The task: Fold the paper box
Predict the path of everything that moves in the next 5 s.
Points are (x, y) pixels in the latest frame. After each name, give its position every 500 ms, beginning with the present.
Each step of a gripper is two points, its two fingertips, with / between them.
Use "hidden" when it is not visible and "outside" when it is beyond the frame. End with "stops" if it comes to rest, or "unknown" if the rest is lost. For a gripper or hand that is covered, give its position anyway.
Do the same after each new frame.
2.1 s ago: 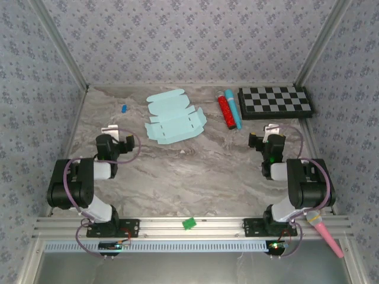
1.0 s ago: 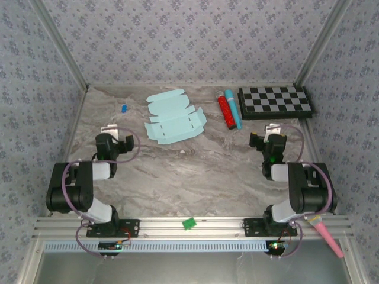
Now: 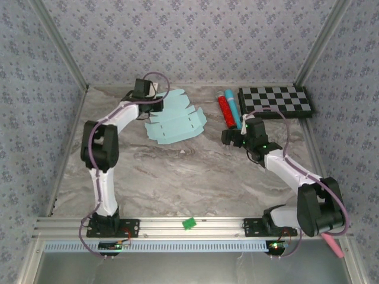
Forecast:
light blue paper box: (175, 118) (175, 118) (175, 124) (174, 130) (174, 135) (177, 140) (178, 146) (179, 149) (181, 154) stops
robot's left gripper: (160, 105)/(161, 105) (163, 115)/(163, 115) (165, 132)/(165, 132) (168, 132)/(169, 132) (162, 122)/(162, 122) (159, 145)/(159, 145) (170, 159)/(171, 159) (165, 146)/(165, 146) (168, 160)/(168, 160) (172, 162)/(172, 162) (163, 124)/(168, 123)
robot's right gripper: (226, 134)/(245, 135) (217, 140)/(234, 140) (205, 139)/(219, 138) (193, 141)/(198, 141) (188, 141)/(189, 141) (190, 139)/(191, 139) (187, 134)/(189, 134) (194, 137)/(196, 137) (191, 138)/(193, 137) stops

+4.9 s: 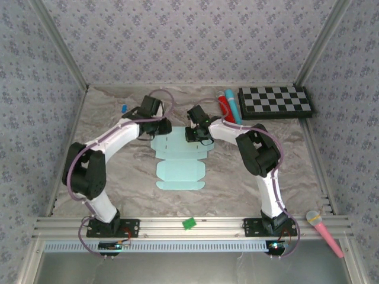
robot's left gripper: (164, 130)/(169, 129) (159, 126)/(167, 126) (155, 127)/(165, 127) (158, 128)/(166, 128) (163, 126)/(170, 126) (169, 128)/(176, 127) (167, 124)/(175, 124) (147, 134)/(160, 133) (144, 155)/(157, 152) (151, 155)/(161, 152) (154, 155)/(163, 153)

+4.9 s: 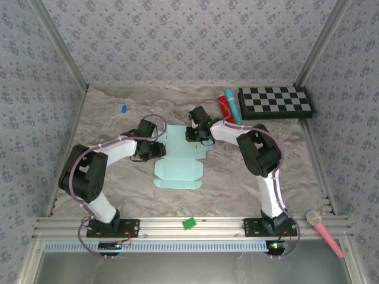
robot's left gripper: (153, 156)/(162, 153) (157, 149)/(165, 147) (165, 151)/(172, 150) (167, 152)/(174, 150) (164, 134)/(171, 133) (149, 132)/(157, 131) (165, 135)/(165, 135) (170, 165)/(170, 165) (168, 168)/(168, 168) (165, 163)/(165, 163) (164, 163)/(165, 163)
robot's right gripper: (189, 137)/(192, 137) (189, 137)/(191, 137) (189, 137)/(191, 137) (189, 137)/(191, 137) (189, 137)/(192, 137) (188, 135)/(191, 134) (187, 121)/(190, 120) (184, 125)/(187, 125) (189, 133)/(191, 133) (191, 133)/(198, 132) (189, 126)/(198, 122)

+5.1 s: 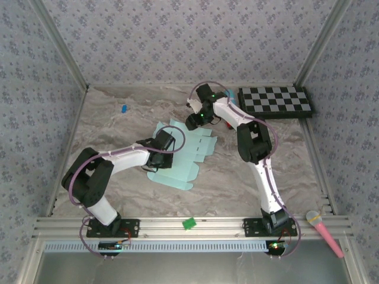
light blue paper box: (179, 153) (179, 153) (179, 154) (179, 154) (179, 147) (179, 144) (179, 142) stops
robot's left gripper: (165, 163)/(165, 163) (165, 163)/(165, 163) (164, 163)/(164, 163) (164, 163)/(164, 163) (156, 166)/(161, 166) (158, 165)/(158, 165) (162, 161)/(162, 161) (165, 158)/(165, 158) (166, 157)/(166, 157) (163, 157)/(168, 155) (136, 141)/(145, 137)
robot's right gripper: (190, 128)/(198, 124) (189, 130)/(197, 127) (191, 131)/(196, 128) (193, 128)/(194, 127) (195, 123)/(195, 123) (192, 118)/(192, 118) (189, 120)/(189, 120) (185, 122)/(185, 122) stops

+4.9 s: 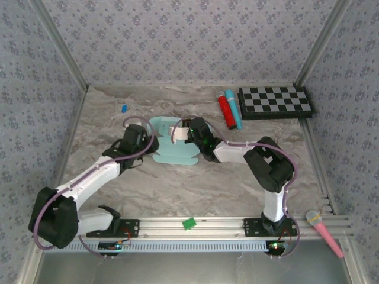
robot's left gripper: (145, 144)/(154, 141) (120, 135)/(130, 131) (134, 130)/(143, 127) (140, 131)/(149, 129) (144, 129)/(153, 127) (150, 129)/(157, 128) (154, 132)/(159, 131) (155, 133)/(160, 133) (158, 132)/(164, 133) stops

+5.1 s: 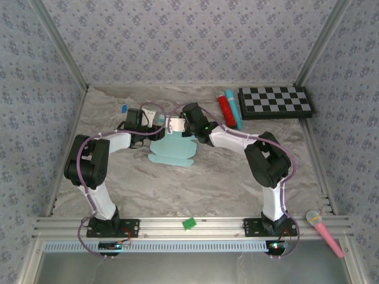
light blue paper box: (175, 140) (174, 140) (173, 141) (173, 142) (170, 143) (168, 144) stops
robot's left gripper: (156, 130)/(164, 131) (157, 129)/(163, 130) (157, 127)/(163, 127) (158, 127)/(160, 127) (158, 128)/(159, 128) (150, 131)/(151, 131) (145, 137)/(146, 137) stops
robot's right gripper: (181, 121)/(181, 120) (180, 121)/(180, 121) (180, 122)/(180, 122) (178, 122)/(178, 122) (177, 126)/(178, 120) (179, 123)/(186, 112) (190, 115)/(199, 110) (188, 114)/(190, 114) (186, 120)/(187, 119) (181, 122)/(181, 122) (177, 125)/(177, 125)

